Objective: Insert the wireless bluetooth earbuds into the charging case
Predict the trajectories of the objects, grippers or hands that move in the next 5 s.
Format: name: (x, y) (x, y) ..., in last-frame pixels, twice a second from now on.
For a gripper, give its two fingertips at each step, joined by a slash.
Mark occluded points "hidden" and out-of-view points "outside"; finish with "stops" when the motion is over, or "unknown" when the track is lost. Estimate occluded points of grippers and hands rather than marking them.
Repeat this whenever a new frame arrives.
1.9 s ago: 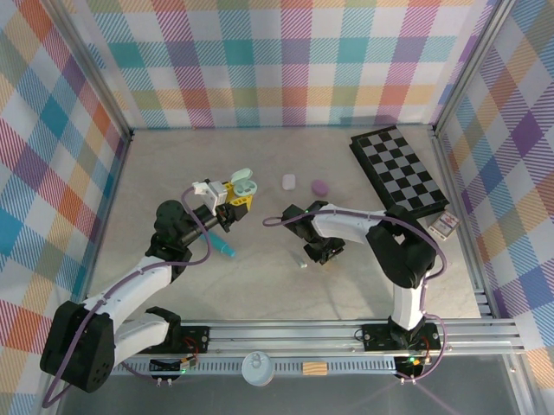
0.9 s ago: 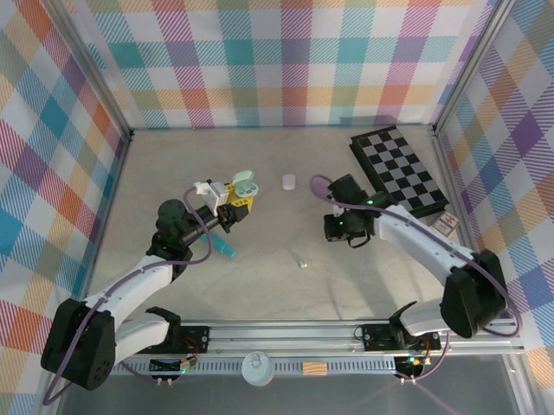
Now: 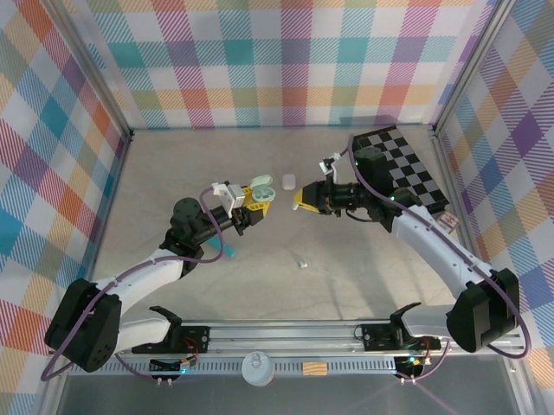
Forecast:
mint green earbud: (295, 206) (296, 196) (294, 194) (275, 197) (268, 197) (268, 198) (268, 198) (267, 199) (267, 200) (267, 196) (258, 191)
robot's left gripper: (262, 193)/(268, 202) (262, 195)/(268, 203) (263, 196)/(268, 205) (270, 197)/(275, 206) (272, 196)/(277, 205) (273, 197)/(278, 206) (273, 197)/(278, 206) (273, 197)/(278, 206) (273, 198)/(278, 207) (271, 194)/(276, 203) (258, 185)/(264, 193)
robot's right gripper: (296, 199)/(297, 201) (297, 190)/(299, 192) (295, 188)/(296, 190) (277, 191)/(278, 194) (271, 189)/(272, 192) (269, 193)/(270, 195) (268, 192)/(270, 195) (266, 192)/(270, 196) (268, 191)/(274, 196) (282, 188)/(291, 193) (315, 237)/(325, 242)

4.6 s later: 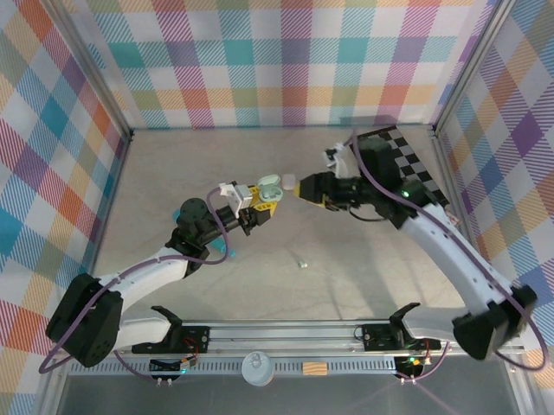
mint green charging case: (270, 189) (259, 184) (249, 178) (238, 173) (228, 168) (220, 164) (220, 165) (221, 166) (226, 168) (250, 182) (269, 193)
mint green earbud: (267, 195) (256, 190) (246, 184) (235, 179) (226, 175) (218, 171) (218, 172) (219, 172) (224, 175) (247, 189) (265, 200)
mint green earbud: (301, 263) hidden hidden hidden hidden hidden hidden hidden hidden hidden (280, 200)
robot's left gripper: (268, 192)/(274, 201) (254, 182)/(260, 191) (240, 177)/(248, 185) (237, 177)/(245, 184) (222, 171)/(231, 177) (219, 169)/(228, 175) (219, 169)/(228, 175) (220, 170)/(228, 176) (224, 172)/(232, 179) (250, 186)/(257, 194) (270, 199)/(275, 208)
robot's right gripper: (295, 192)/(304, 196) (313, 243)/(324, 247) (301, 264)/(312, 260) (300, 265)/(308, 261) (296, 265)/(303, 260) (299, 266)/(305, 260) (300, 265)/(305, 260) (301, 262)/(304, 259) (305, 232)/(310, 230) (289, 211)/(293, 209) (282, 199)/(286, 198)

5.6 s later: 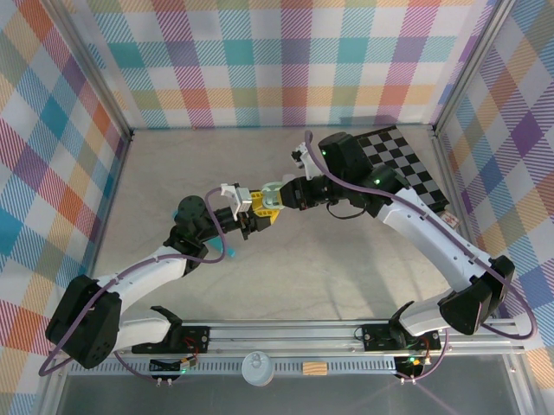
mint green charging case: (274, 196) (274, 196) (273, 195) (274, 191) (274, 192) (274, 188) (275, 188) (275, 187) (275, 186) (302, 196) (320, 225)
robot's left gripper: (274, 200)/(278, 209) (274, 200)/(278, 209) (274, 199)/(278, 209) (275, 194)/(278, 204) (275, 193)/(279, 203) (274, 187)/(278, 197) (275, 185)/(279, 196) (275, 185)/(280, 195) (275, 183)/(280, 193) (264, 189)/(278, 221) (266, 216)/(277, 246)
robot's right gripper: (279, 197)/(283, 196) (280, 198)/(284, 197) (278, 197)/(285, 196) (286, 191)/(299, 187) (271, 170)/(287, 169) (283, 185)/(295, 187) (281, 180)/(286, 192) (278, 176)/(280, 187) (278, 180)/(279, 186) (305, 187)/(308, 192) (319, 222)/(323, 227)

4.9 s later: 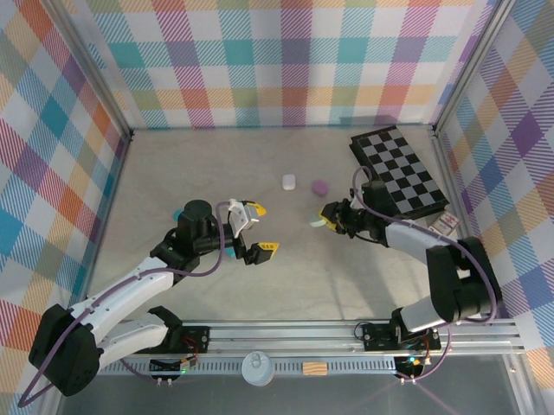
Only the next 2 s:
mint green charging case: (319, 223) (322, 234) stops
robot's left gripper: (266, 214)/(278, 244) (261, 215)/(275, 243) (183, 198)/(216, 205) (167, 214)/(197, 212) (174, 209)/(203, 206)
robot's right gripper: (319, 215)/(322, 219) (320, 224)/(329, 235) (350, 190)/(378, 196) (360, 203)/(390, 202) (367, 199)/(395, 199)

